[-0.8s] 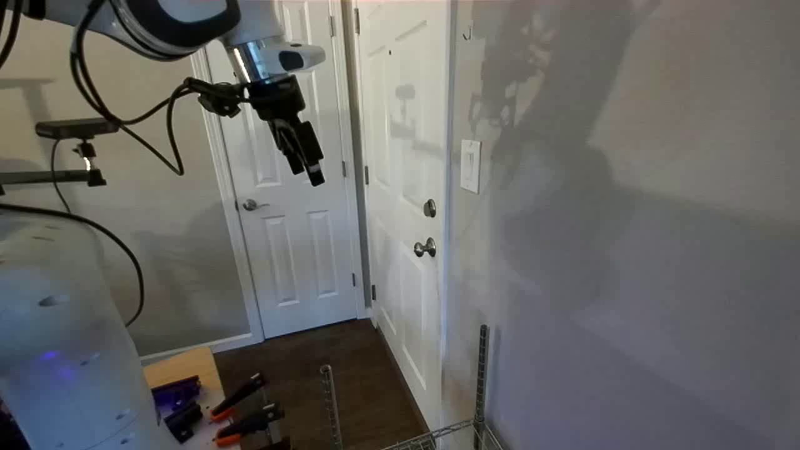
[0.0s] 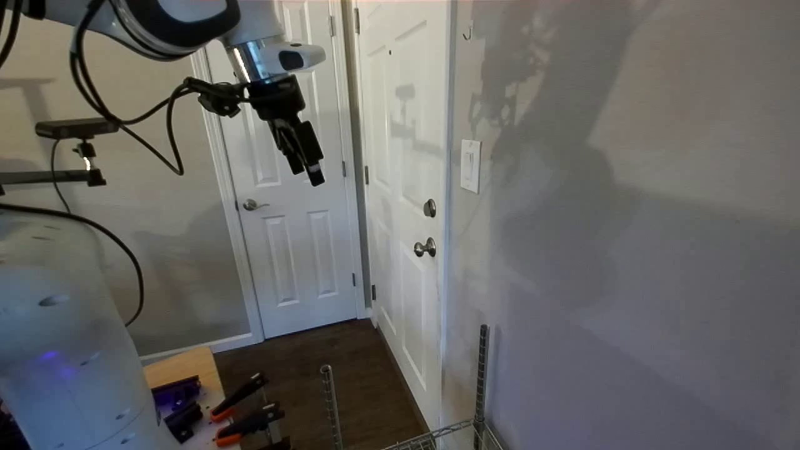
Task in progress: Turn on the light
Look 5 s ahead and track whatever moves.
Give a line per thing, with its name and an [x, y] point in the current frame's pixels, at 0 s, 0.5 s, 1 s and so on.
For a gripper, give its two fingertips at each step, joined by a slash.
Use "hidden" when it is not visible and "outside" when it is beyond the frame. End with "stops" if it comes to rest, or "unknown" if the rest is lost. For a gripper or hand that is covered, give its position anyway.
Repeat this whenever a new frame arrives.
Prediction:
gripper: [319, 184]/[301, 174] [314, 195]/[294, 192] [346, 199]/[324, 203] [388, 183]/[369, 188] [415, 163]/[399, 169] [439, 162]/[427, 168] [448, 166]/[438, 169] [461, 157]/[454, 158] [473, 166]/[467, 167] [472, 157]/[466, 157] [472, 153]/[466, 154]

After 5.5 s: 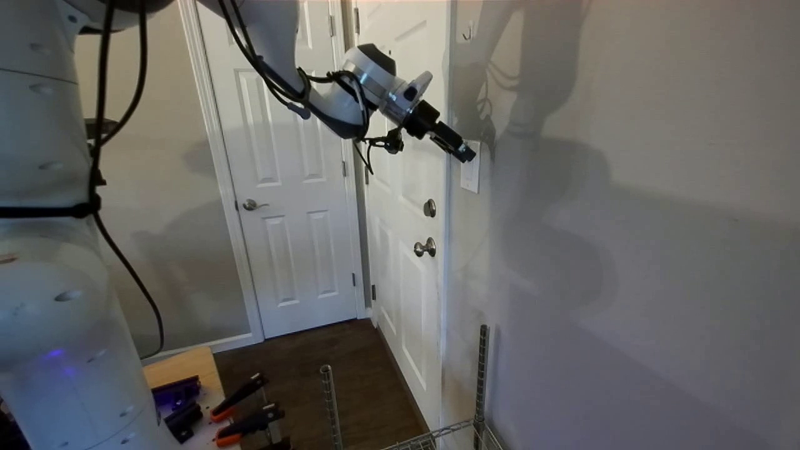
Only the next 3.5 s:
gripper: [474, 157]/[468, 159] [473, 161]/[467, 162] [459, 165]/[454, 166] [458, 160]/[453, 161] [474, 157]/[470, 159] [472, 159]/[469, 161] [429, 178]/[426, 178] [374, 195]/[371, 194]

